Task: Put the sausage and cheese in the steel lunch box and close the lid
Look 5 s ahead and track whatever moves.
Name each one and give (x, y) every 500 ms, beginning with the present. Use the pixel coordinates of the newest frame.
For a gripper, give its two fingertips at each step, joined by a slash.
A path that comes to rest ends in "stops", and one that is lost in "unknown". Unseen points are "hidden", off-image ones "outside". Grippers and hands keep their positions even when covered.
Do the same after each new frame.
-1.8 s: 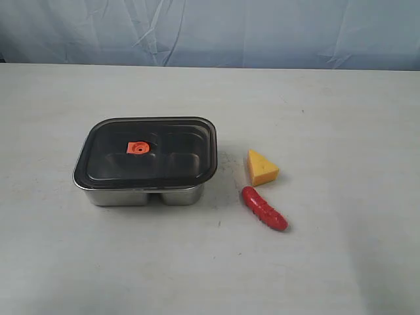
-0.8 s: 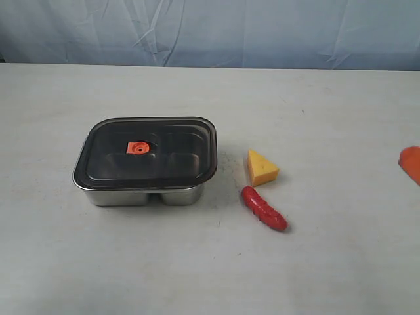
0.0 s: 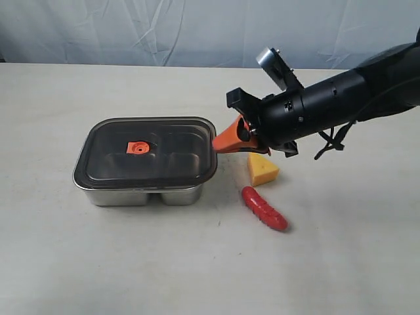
transparent lid with orange valve: (147, 152) (147, 152) (147, 152) (146, 152) (144, 150) (147, 110) (261, 74) (352, 113) (351, 161) (347, 190) (349, 197)
robot's right gripper: (215, 146)/(215, 146) (218, 136)/(240, 149) (206, 150)/(227, 164) (196, 158)/(215, 169) (198, 161)/(206, 165) (204, 112)/(209, 114) (312, 58)/(318, 54) outside (372, 199)/(373, 195) (382, 234)/(383, 226) (325, 226)/(345, 194)

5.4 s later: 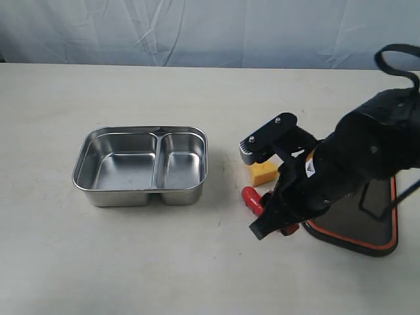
red sausage: (264, 209) (264, 209) (237, 188) (191, 155) (146, 121) (130, 150) (114, 179) (111, 185) stops
yellow cheese wedge: (262, 169) (262, 169) (262, 169) (262, 169) (262, 169) (262, 169) (262, 169) (262, 169) (262, 169) (257, 166) (230, 154)
robot's right gripper: (266, 224)/(291, 202) (251, 224)/(275, 204) (258, 227)/(272, 214) (232, 168)/(251, 159) (135, 138)/(153, 128) (116, 174)/(132, 162) (129, 170)/(156, 151) (247, 153)/(274, 136) (251, 163)/(282, 147) (247, 170)/(277, 158) (250, 173)/(274, 164)

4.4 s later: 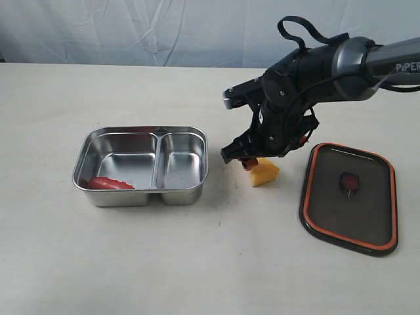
transparent lid with orange valve: (349, 198) (349, 198) (349, 198) (349, 198) (349, 198) (349, 198) (349, 198) (349, 198) (349, 199) (352, 202) (371, 215)
yellow cheese wedge: (262, 169) (236, 157) (209, 144) (193, 139) (192, 145) (188, 156) (184, 173) (183, 177) stops
robot's right gripper: (246, 165)/(277, 152) (249, 175)/(273, 166) (204, 116)/(230, 108) (177, 143)/(202, 134) (176, 145)/(201, 137) (166, 155)/(191, 143) (193, 173)/(225, 153) (326, 247)/(347, 222) (339, 246)/(357, 228) (325, 251)/(343, 234) (329, 247)/(336, 241)

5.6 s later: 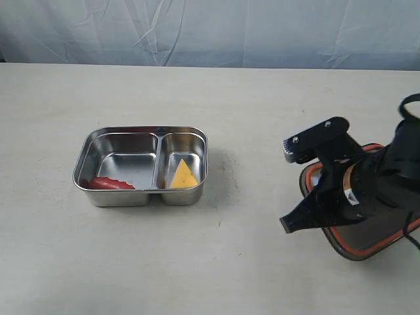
transparent lid with orange valve: (365, 201) (363, 175) (365, 155) (352, 139) (333, 102) (322, 77) (234, 70) (177, 59) (133, 47) (112, 47) (90, 50)
robot's left gripper: outside outside outside outside outside outside (28, 160)/(48, 200) (79, 127)/(94, 161) (91, 103)/(109, 141) (86, 90)/(108, 129) (84, 87)/(106, 125)
robot's right gripper: (318, 206)/(320, 205) (322, 173)/(324, 172) (337, 155)/(339, 154) (346, 132)/(348, 132) (331, 82)/(332, 83) (345, 29)/(345, 31) (235, 18)/(236, 20) outside outside outside outside

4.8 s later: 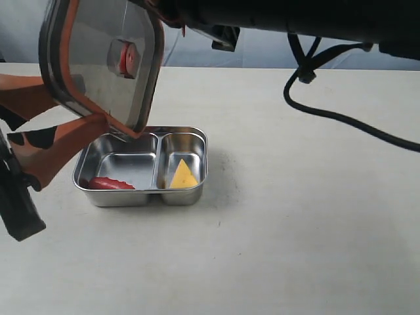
transparent lid with orange valve: (103, 56) (70, 41) (77, 37) (79, 39) (75, 43) (79, 34) (108, 69) (115, 85) (121, 92) (126, 99) (132, 110)
robot's left gripper: (84, 87)/(106, 126) (83, 85)/(105, 121) (86, 91)/(97, 107) (68, 87)/(78, 98) (60, 91)/(71, 102) (45, 70)/(58, 81) (52, 99)/(63, 110) (55, 104)/(65, 118) (64, 109)/(70, 123) (79, 101)/(83, 114) (88, 109)/(92, 122)
robot's right gripper: outside outside outside outside (93, 72)/(96, 72) (240, 121)/(241, 121) (305, 87)/(305, 87) (243, 89)/(243, 89) (228, 93)/(228, 93) (202, 84)/(218, 123) (187, 119)/(198, 143)

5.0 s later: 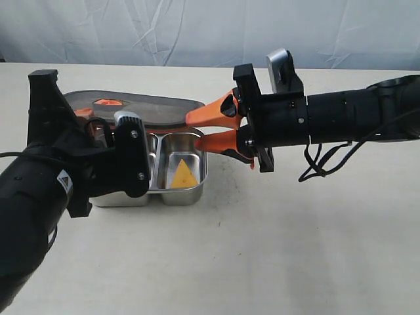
transparent lid with orange valve: (132, 110) (133, 115) (136, 119) (139, 123) (143, 126) (143, 129) (139, 133) (136, 138) (145, 142) (145, 147) (145, 151)
yellow cheese wedge: (183, 177) (183, 177) (183, 177) (183, 177) (183, 177) (183, 177) (182, 178) (181, 181) (180, 181) (178, 180) (176, 182)
robot's left gripper: (88, 109)/(92, 122) (91, 115)/(95, 128) (96, 121)/(100, 134) (112, 145)/(115, 158) (127, 146)/(134, 173) (71, 110)/(93, 136) (9, 97)/(42, 117) (19, 102)/(49, 120) (31, 103)/(59, 121) (33, 103)/(60, 122) (42, 105)/(69, 124)
robot's right gripper: (187, 119)/(198, 143) (180, 100)/(190, 124) (172, 115)/(178, 127) (176, 116)/(182, 125) (177, 122)/(182, 130) (179, 122)/(185, 129) (177, 132)/(182, 139) (182, 134)/(187, 140) (184, 147)/(190, 153) (182, 154)/(189, 161) (188, 170)/(196, 178)

